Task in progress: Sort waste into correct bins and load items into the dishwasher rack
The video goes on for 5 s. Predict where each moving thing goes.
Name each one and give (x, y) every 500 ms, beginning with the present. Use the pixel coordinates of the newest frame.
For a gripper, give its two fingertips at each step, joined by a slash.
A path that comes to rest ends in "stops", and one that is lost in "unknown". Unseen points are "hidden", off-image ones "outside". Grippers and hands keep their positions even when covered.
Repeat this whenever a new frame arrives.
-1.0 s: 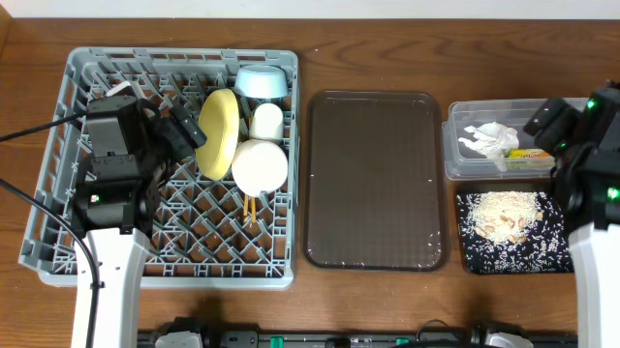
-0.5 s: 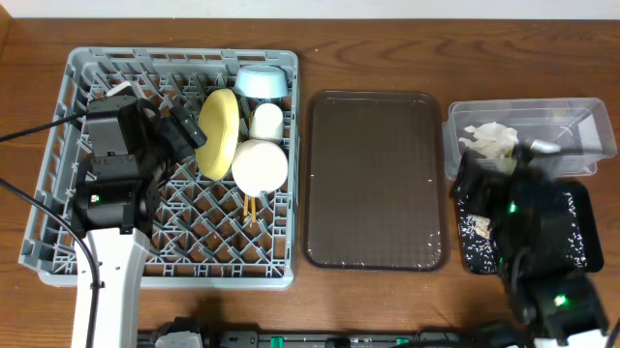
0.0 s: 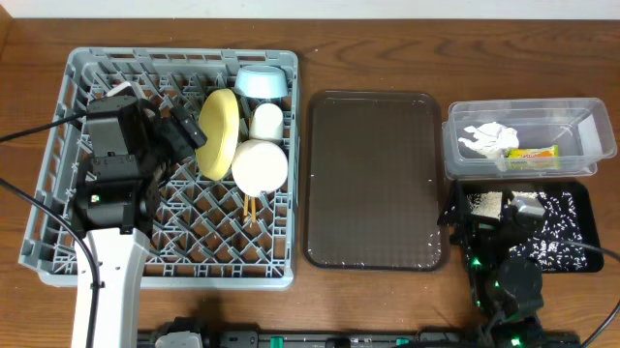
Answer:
robot's left gripper: (154, 118)/(196, 99) (154, 118)/(196, 99) (154, 118)/(196, 99) (154, 118)/(196, 99) (154, 118)/(196, 99) (155, 121)/(197, 102) (163, 181)/(204, 161) (164, 223)/(206, 211) (156, 187)/(199, 184) (162, 185)/(204, 183) (170, 191)/(216, 191)
robot's right gripper: (456, 181)/(502, 190) (459, 189)/(504, 195) (458, 197)/(509, 199) stops

